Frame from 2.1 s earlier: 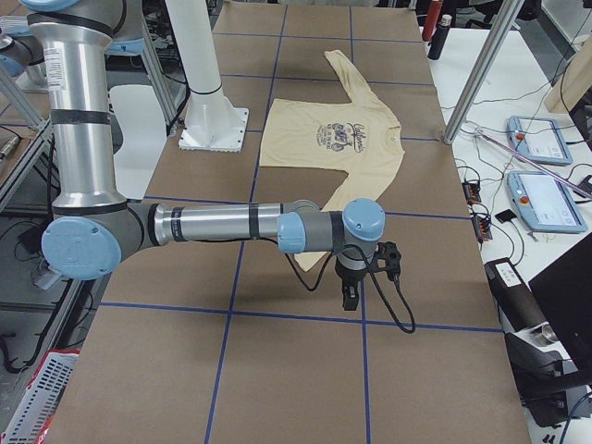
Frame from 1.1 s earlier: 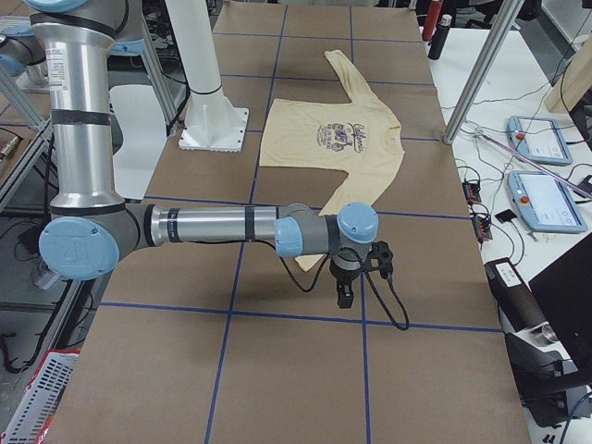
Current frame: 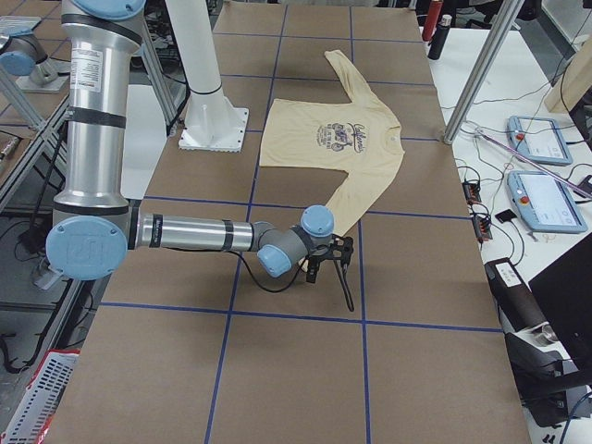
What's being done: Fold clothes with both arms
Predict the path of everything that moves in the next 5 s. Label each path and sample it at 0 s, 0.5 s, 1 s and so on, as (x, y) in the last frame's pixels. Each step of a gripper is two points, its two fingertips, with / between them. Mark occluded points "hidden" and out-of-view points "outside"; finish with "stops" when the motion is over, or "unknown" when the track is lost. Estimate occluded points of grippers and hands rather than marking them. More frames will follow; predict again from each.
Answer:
yellow long-sleeve printed shirt: (340, 146) (340, 146) (340, 146) (340, 146) (340, 146) (340, 144) (340, 142) (339, 139) (337, 135) stops
robot's right gripper: (317, 252)/(312, 277) (313, 256)/(308, 278) (311, 259)/(305, 279) (309, 263)/(305, 276) (308, 268)/(307, 268) (319, 237)/(318, 237) (359, 176)/(359, 177) (389, 122)/(389, 122) (393, 85)/(393, 85) (380, 78)/(380, 78) (374, 77)/(374, 77)

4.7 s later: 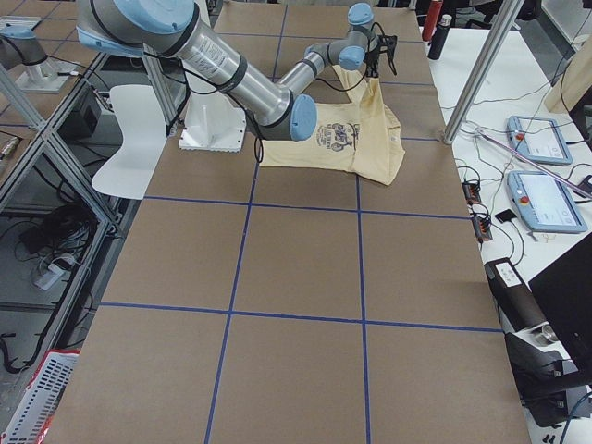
robot's left gripper: outside outside outside outside/(351, 4) (352, 22)/(348, 29) (344, 40)/(340, 46) (342, 48)/(339, 51) stops
robot's right gripper: (376, 77)/(376, 77) (374, 78)/(374, 79) (377, 68)/(373, 78) (384, 69)/(376, 86) (381, 83)/(372, 100) (380, 96)/(372, 115) (379, 101)/(372, 119) stops

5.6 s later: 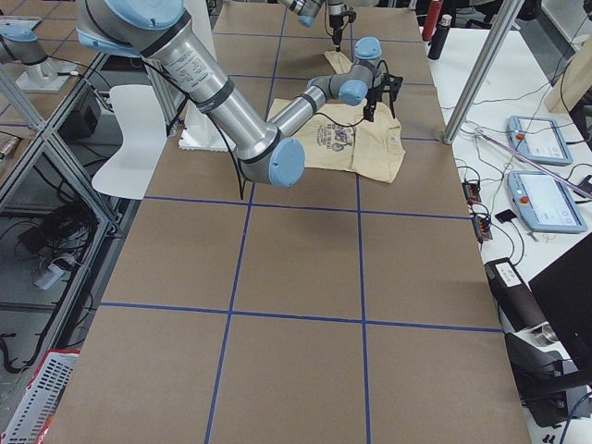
robot's left gripper: (338, 53)/(338, 53) (337, 53)/(337, 53) (358, 53)/(358, 53) (373, 69)/(373, 69) (370, 90)/(370, 90) (369, 107)/(369, 107) (366, 115)/(366, 115) (359, 126)/(359, 126) (351, 134)/(353, 135) (350, 110)/(352, 110) (350, 82)/(350, 83)
robot's right gripper: (379, 103)/(371, 121) (380, 106)/(372, 124) (387, 132)/(379, 153) (389, 160)/(382, 181) (390, 165)/(383, 187) (390, 168)/(383, 189) (391, 169)/(384, 190) (396, 170)/(389, 192) (396, 172)/(389, 193) (380, 159)/(371, 178) (333, 146)/(321, 163)

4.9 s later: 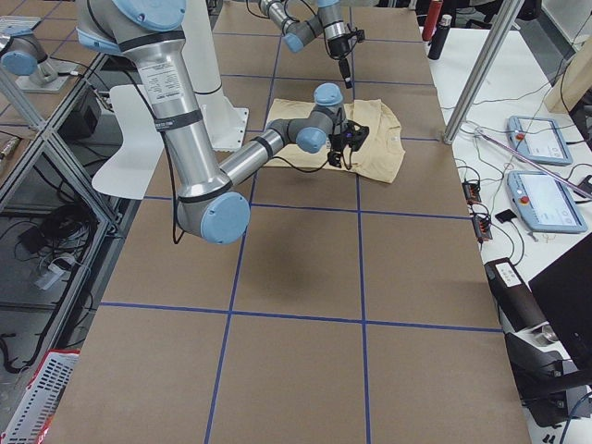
robot's left gripper: (349, 89)/(350, 89) (352, 72)/(351, 73) (352, 72)/(351, 73) (352, 72)/(351, 73) (352, 72)/(351, 73) (352, 72)/(351, 73) (352, 72)/(351, 73) (352, 73)/(352, 74) (349, 77)/(350, 79) (312, 81)/(314, 83) (285, 91)/(289, 94)
robot's right gripper: (349, 148)/(338, 166) (299, 143)/(287, 158) (278, 148)/(266, 162) (274, 153)/(262, 165) (271, 156)/(260, 167) (269, 158)/(259, 168) (268, 158)/(258, 168) (263, 162)/(262, 163) (261, 158)/(261, 158) stops

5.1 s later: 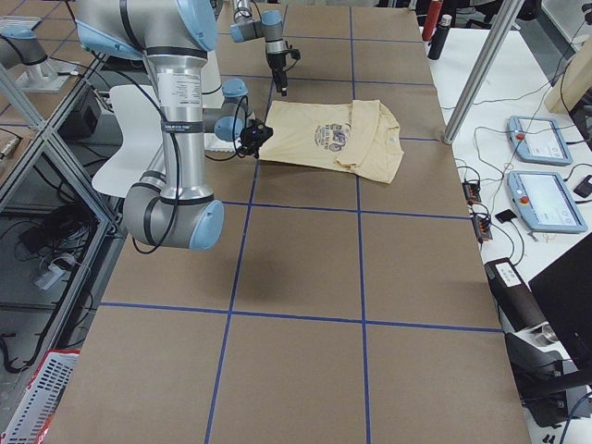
yellow long-sleeve printed shirt: (332, 138) (332, 138) (332, 138) (332, 138) (332, 138) (328, 136) (321, 134) (315, 132) (321, 132) (328, 133) (335, 134)
robot's left gripper: (280, 94)/(284, 98) (271, 99)/(275, 104) (272, 100)/(275, 104) (273, 101)/(275, 104) (273, 101)/(275, 105) (275, 103)/(275, 103) (272, 93)/(272, 93) (255, 85)/(255, 85) (252, 81)/(252, 81) (273, 74)/(273, 74) (312, 69)/(312, 69)
robot's right gripper: (257, 158)/(257, 158) (256, 157)/(256, 157) (256, 157)/(256, 157) (256, 158)/(256, 158) (256, 158)/(256, 158) (256, 159)/(256, 159) (256, 157)/(256, 158) (248, 153)/(248, 153) (247, 145)/(247, 145) (278, 136)/(278, 136) (324, 140)/(324, 140)

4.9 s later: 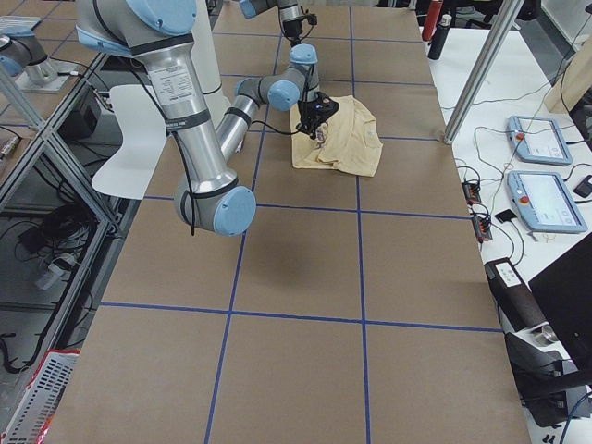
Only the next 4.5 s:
yellow long-sleeve printed shirt: (333, 134) (341, 133) (348, 133) (353, 133) stops
green-handled reacher stick: hidden hidden hidden hidden hidden (22, 433) (25, 423) (31, 407) (47, 365) (74, 307)
robot's left gripper: (301, 69)/(301, 69) (334, 69)/(334, 69) (359, 78)/(359, 78) (369, 84)/(369, 85) (373, 88)/(373, 88) (374, 87)/(375, 89) (374, 83)/(376, 85) (374, 80)/(376, 82) stops
robot's right gripper: (313, 138)/(313, 139) (348, 141)/(348, 141) (379, 154)/(379, 155) (389, 161)/(389, 161) (390, 160)/(390, 160) (395, 151)/(392, 155) (397, 143)/(387, 155) (371, 145)/(359, 157) (350, 147)/(337, 160) (344, 150)/(332, 161)

